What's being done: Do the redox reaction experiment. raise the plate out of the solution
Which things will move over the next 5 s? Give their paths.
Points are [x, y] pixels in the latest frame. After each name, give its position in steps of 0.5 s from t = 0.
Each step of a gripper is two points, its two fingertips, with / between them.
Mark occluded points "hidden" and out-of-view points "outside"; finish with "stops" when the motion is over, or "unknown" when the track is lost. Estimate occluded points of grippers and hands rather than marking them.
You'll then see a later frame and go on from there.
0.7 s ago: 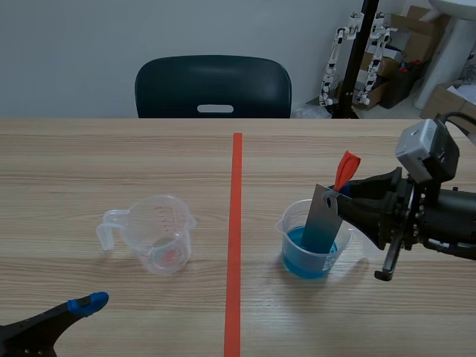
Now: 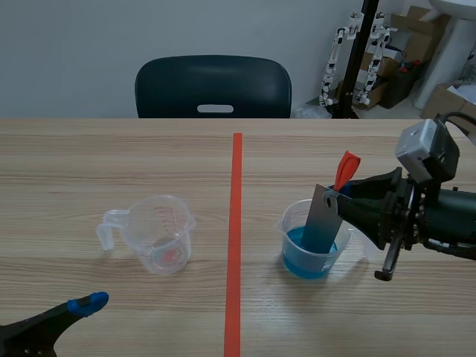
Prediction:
metal plate with red loop: [322, 221] [320, 220] [313, 213] [316, 198] [328, 170] [339, 142] [348, 132] [352, 126] stops
robot's right gripper: [330, 194]/[331, 193] [329, 194]/[330, 193] [320, 192]/[321, 191] [316, 164]/[317, 163] [348, 108]/[348, 107] [346, 98]/[347, 97] [361, 77]/[361, 77] [361, 77]/[361, 77] [361, 73]/[362, 72] [362, 77]/[362, 76] [362, 77]/[362, 76]

